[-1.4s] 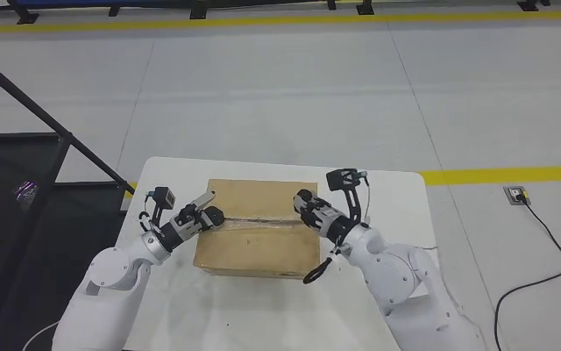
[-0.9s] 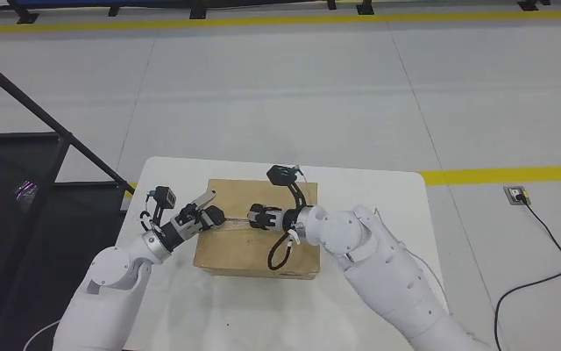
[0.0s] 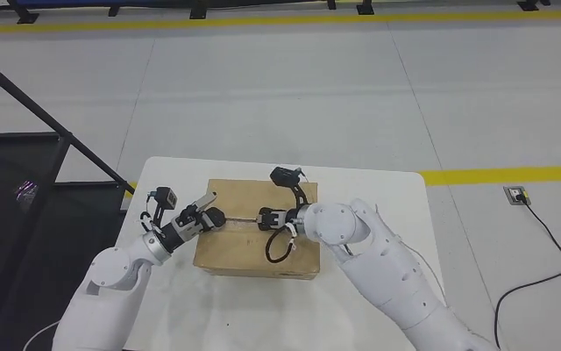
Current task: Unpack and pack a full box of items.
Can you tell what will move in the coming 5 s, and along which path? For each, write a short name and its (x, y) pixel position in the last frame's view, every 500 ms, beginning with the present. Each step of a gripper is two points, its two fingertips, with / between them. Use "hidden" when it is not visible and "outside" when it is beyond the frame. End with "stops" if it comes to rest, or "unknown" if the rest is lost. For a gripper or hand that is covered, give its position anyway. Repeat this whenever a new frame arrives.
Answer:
robot's left gripper: (222, 215)/(213, 192) (217, 212)/(206, 189) (205, 211)/(192, 187) (202, 214)/(189, 189) (202, 218)/(192, 194) (207, 220)/(196, 196) (200, 220)/(186, 196) stops
robot's right gripper: (257, 218)/(257, 218) (285, 216)/(286, 216) (301, 216)/(301, 216) (284, 219)/(285, 219) (273, 220)/(274, 220) (253, 217)/(253, 218) (223, 225)/(223, 225) (214, 229)/(215, 229) (233, 220)/(233, 220) (264, 216)/(265, 216) (290, 215)/(291, 215)

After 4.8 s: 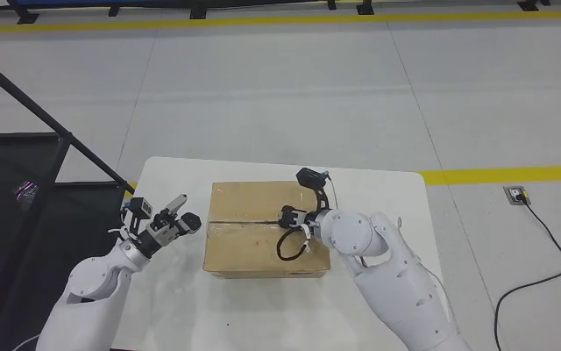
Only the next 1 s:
robot's right gripper: (278, 215)/(279, 215) (306, 215)/(306, 215) unknown

